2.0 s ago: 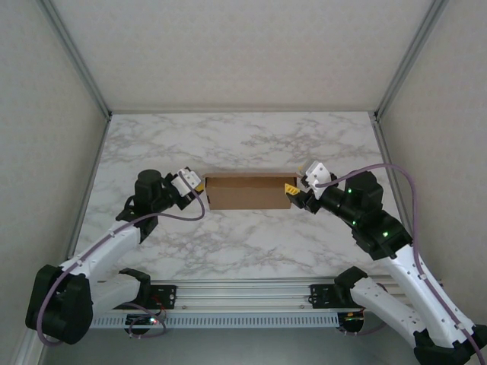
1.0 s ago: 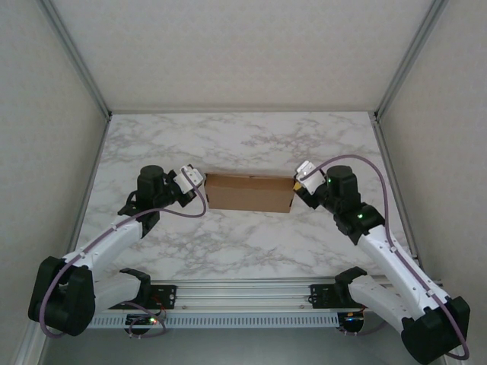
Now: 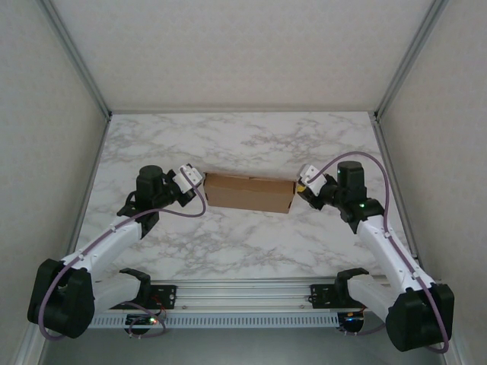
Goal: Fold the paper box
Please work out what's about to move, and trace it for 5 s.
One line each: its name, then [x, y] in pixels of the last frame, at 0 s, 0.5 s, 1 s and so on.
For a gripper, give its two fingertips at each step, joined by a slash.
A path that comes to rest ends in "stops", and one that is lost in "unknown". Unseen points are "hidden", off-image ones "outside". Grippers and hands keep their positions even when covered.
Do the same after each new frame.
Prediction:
brown cardboard box: [250, 193] [250, 192] [250, 189] [250, 187] [248, 186] [247, 186] stops
robot's left gripper: [199, 176]/[199, 176] [200, 176]/[200, 176] [203, 176]/[203, 176] [206, 179]/[208, 180] [205, 175]/[209, 178] [203, 171]/[208, 173] [199, 170]/[204, 173] [195, 168]/[201, 174] [201, 169]/[202, 169] stops
robot's right gripper: [298, 187]/[301, 183] [297, 182]/[297, 182] [296, 178]/[296, 178] [295, 170]/[295, 170] [295, 171]/[295, 171] [294, 171]/[294, 171] [293, 170]/[293, 170] [293, 170]/[293, 170] [292, 171]/[292, 171] [291, 172]/[291, 172] [289, 171]/[289, 171]

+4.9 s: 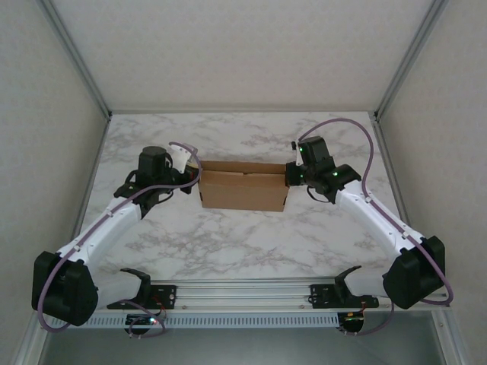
brown cardboard box: [243, 186] [242, 186] [242, 187] [242, 188] [242, 189] [243, 190] [243, 191] [243, 192] [244, 194] stops
robot's left gripper: [200, 170]/[200, 170] [198, 172]/[199, 173] [198, 173]/[198, 173] [196, 175]/[196, 175] [196, 177]/[196, 177] [198, 179]/[199, 179] [198, 180]/[199, 180] [198, 183]/[198, 183] [198, 184]/[198, 184] [201, 188]/[201, 188] [201, 188]/[201, 188]
robot's right gripper: [289, 171]/[289, 171] [287, 169]/[287, 169] [286, 169]/[286, 169] [286, 170]/[286, 170] [286, 170]/[286, 170] [287, 170]/[287, 170] [287, 171]/[287, 171] [288, 175]/[288, 175] [288, 177]/[288, 177] [288, 177]/[288, 177] [286, 182]/[291, 182]

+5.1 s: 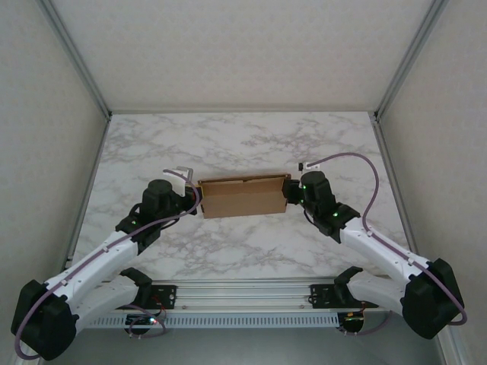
robot's left gripper: [201, 188]/[201, 188] [203, 188]/[203, 188] [204, 188]/[204, 188] [204, 187]/[205, 188] [204, 187]/[205, 187] [197, 196]/[204, 198] [200, 186]/[203, 186] [212, 181]/[212, 181] [211, 191]/[211, 191] stops
robot's right gripper: [286, 182]/[294, 183] [286, 189]/[299, 188] [296, 173]/[296, 173] [279, 162]/[279, 162] [278, 177]/[278, 177] [277, 179]/[277, 179] [277, 180]/[277, 180] [277, 180]/[277, 180] [276, 182]/[276, 182] [283, 178]/[290, 179] [289, 181]/[299, 184]

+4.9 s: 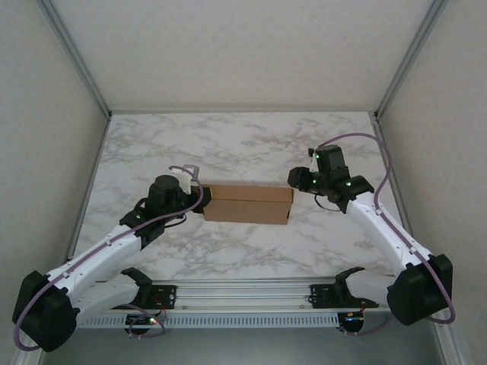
brown cardboard box: [247, 204] [248, 205] [249, 204] [248, 204] [249, 204] [249, 204] [248, 203] [247, 203] [244, 206] [247, 211] [250, 214]
robot's left gripper: [208, 189]/[210, 189] [210, 188]/[212, 188] [210, 187]/[215, 187] [193, 178]/[203, 178] [199, 190]/[205, 190] [201, 190]/[205, 190] [201, 190]/[205, 190] [201, 190]/[203, 190] [196, 199]/[197, 199] [201, 212]/[201, 212] [200, 226]/[207, 227]
robot's right gripper: [291, 177]/[300, 180] [290, 187]/[302, 191] [291, 192]/[294, 193] [291, 192]/[295, 193] [290, 192]/[295, 193] [291, 195]/[303, 200] [291, 199]/[298, 202] [291, 197]/[292, 197] [286, 200]/[288, 200] [292, 213]/[294, 213] [292, 229]/[300, 228]

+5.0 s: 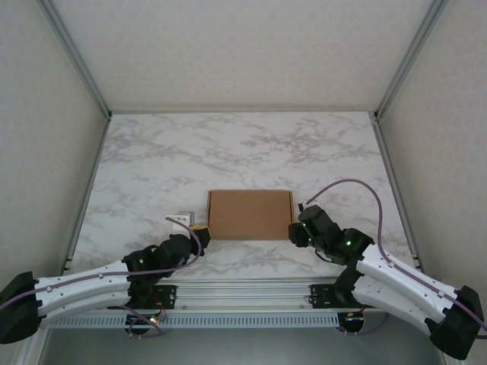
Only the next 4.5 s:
robot's left gripper: [200, 226]/[207, 227] [213, 222]/[217, 223] [220, 227]/[224, 228] [210, 220]/[223, 222] [166, 170]/[197, 174] [124, 186]/[151, 176] [130, 182]/[156, 175] [129, 178]/[155, 171] stops
robot's right gripper: [292, 229]/[300, 228] [282, 230]/[285, 230] [277, 230]/[279, 230] [272, 226]/[287, 224] [274, 176]/[303, 169] [271, 175]/[297, 160] [302, 177]/[330, 173] [320, 185]/[345, 187] [317, 176]/[342, 178] [317, 176]/[342, 178]

